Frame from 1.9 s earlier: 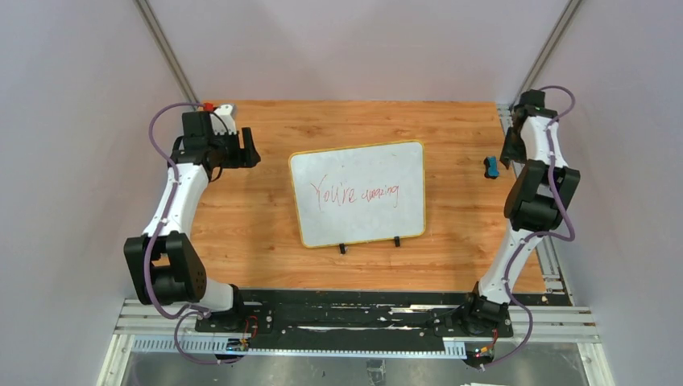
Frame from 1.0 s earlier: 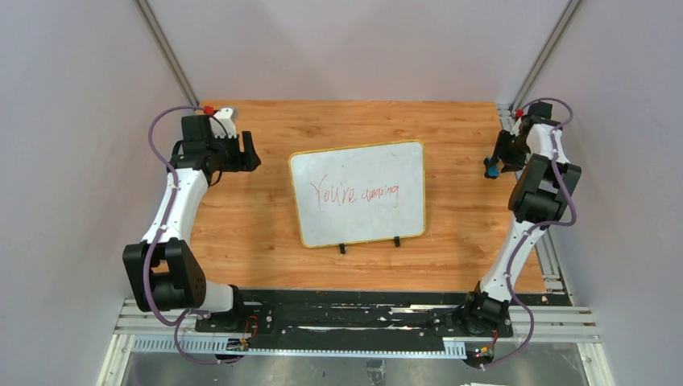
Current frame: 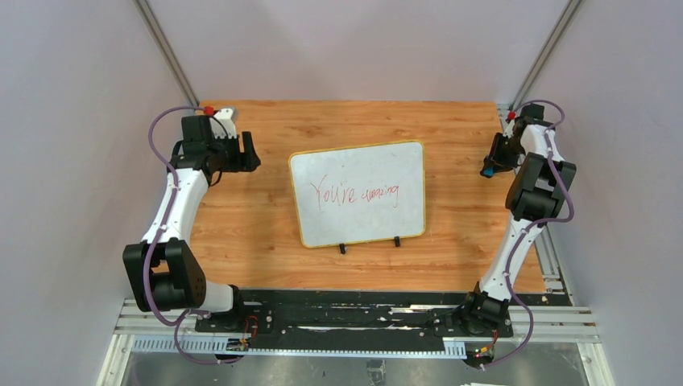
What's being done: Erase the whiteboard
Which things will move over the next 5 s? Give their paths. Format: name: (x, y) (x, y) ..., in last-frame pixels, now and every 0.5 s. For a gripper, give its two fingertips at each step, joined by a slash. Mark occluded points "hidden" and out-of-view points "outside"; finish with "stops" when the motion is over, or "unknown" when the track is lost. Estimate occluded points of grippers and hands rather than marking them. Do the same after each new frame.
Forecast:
blue eraser: (489, 167) (489, 167) (489, 167) (488, 172) (490, 161) (486, 158) (464, 171) (459, 181) (447, 181) stops
left gripper: (260, 161)/(257, 166) (260, 163)/(257, 168) (261, 164)/(258, 170) (263, 165)/(260, 170) (267, 166)/(264, 170) (271, 163)/(268, 168) (277, 166)/(273, 171) (285, 162)/(283, 166) (288, 160)/(286, 164) (296, 163)/(294, 167) (300, 164)/(298, 168)
right gripper: (486, 163)/(494, 172) (486, 163)/(494, 172) (485, 163)/(494, 171) (485, 167)/(493, 174) (488, 157)/(494, 166) (486, 153)/(489, 164) (465, 164)/(467, 177) (460, 175)/(462, 188) (448, 175)/(450, 188) stops

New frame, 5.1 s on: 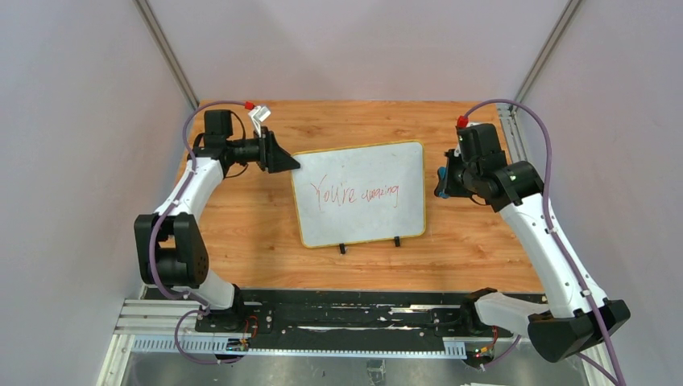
blue eraser: (442, 182) (437, 186) (419, 195) (404, 194) (394, 193) (394, 191) (395, 189) (390, 189) (392, 201) (391, 198) (396, 192)
right gripper: (443, 176)/(445, 189) (439, 180)/(441, 192) (419, 189)/(421, 201) (404, 188)/(406, 200) (393, 187)/(396, 200) (393, 184)/(396, 197) (394, 183)/(397, 196) (389, 182)/(393, 195) (391, 194)/(394, 207) (389, 192)/(393, 204) (395, 185)/(398, 198)

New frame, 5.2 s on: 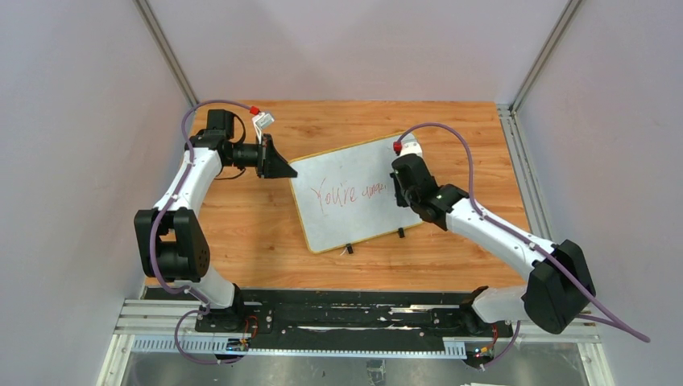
blue eraser: (398, 189) (398, 196) (400, 203) (399, 200) (397, 189) (397, 192) (398, 197) (404, 195) (396, 192) stops
right gripper: (397, 182)/(400, 195) (397, 189)/(400, 202) (399, 196)/(402, 209) (398, 193)/(402, 206) (396, 182)/(399, 195) (396, 186)/(399, 198) (397, 191)/(400, 204) (403, 189)/(406, 202) (394, 186)/(398, 199) stops

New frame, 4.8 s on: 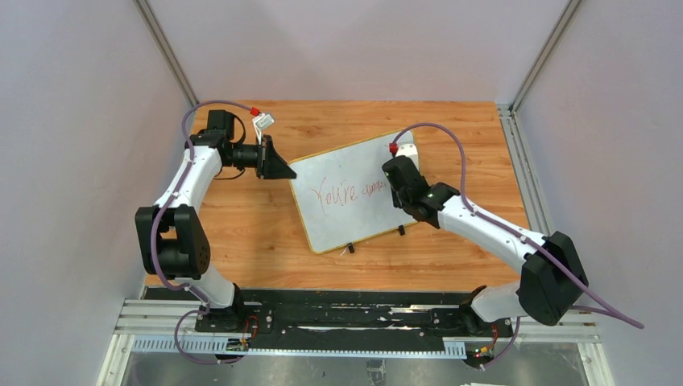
blue eraser: (394, 191) (399, 190) (377, 189) (368, 189) (390, 182) (376, 190) (353, 196) (377, 190) (372, 193) (345, 201) (373, 188)
right gripper: (393, 184)/(396, 197) (398, 183)/(401, 196) (376, 183)/(380, 195) (368, 182)/(371, 195) (389, 175)/(392, 188) (375, 183)/(379, 196) (352, 190)/(356, 202) (376, 184)/(380, 197) (371, 186)/(375, 199) (344, 194)/(348, 207) (372, 182)/(376, 195)

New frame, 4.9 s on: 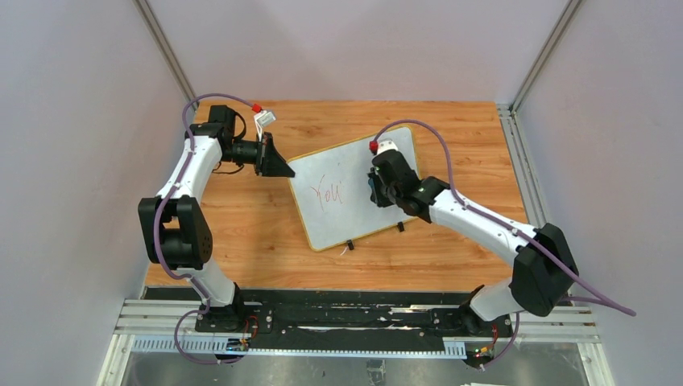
blue eraser: (375, 189) (359, 184) (330, 190) (360, 174) (349, 177) (313, 191) (347, 175) (342, 174) (322, 200) (357, 197) (330, 206)
right gripper: (374, 182)/(378, 195) (358, 178)/(362, 190) (329, 183)/(334, 196) (359, 167)/(363, 180) (348, 170)/(353, 183) (312, 184)/(317, 197) (347, 168)/(351, 181) (341, 168)/(346, 180) (321, 194)/(326, 207) (356, 191)/(360, 204) (328, 199)/(333, 212)

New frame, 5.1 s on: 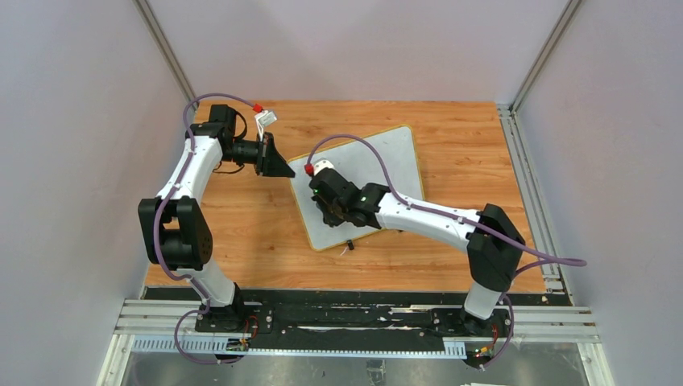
blue eraser: (322, 208) (335, 198) (331, 201) (325, 208) (347, 201) (327, 213) (340, 208) (354, 199) (323, 210) (328, 210) (380, 195)
right gripper: (320, 202)/(326, 214) (333, 192)/(338, 205) (329, 195)/(335, 208) (323, 201)/(328, 214) (345, 194)/(350, 207) (325, 207)/(330, 219) (338, 202)/(343, 215) (352, 192)/(358, 205) (321, 204)/(326, 216) (326, 204)/(331, 216) (378, 189)/(383, 202)

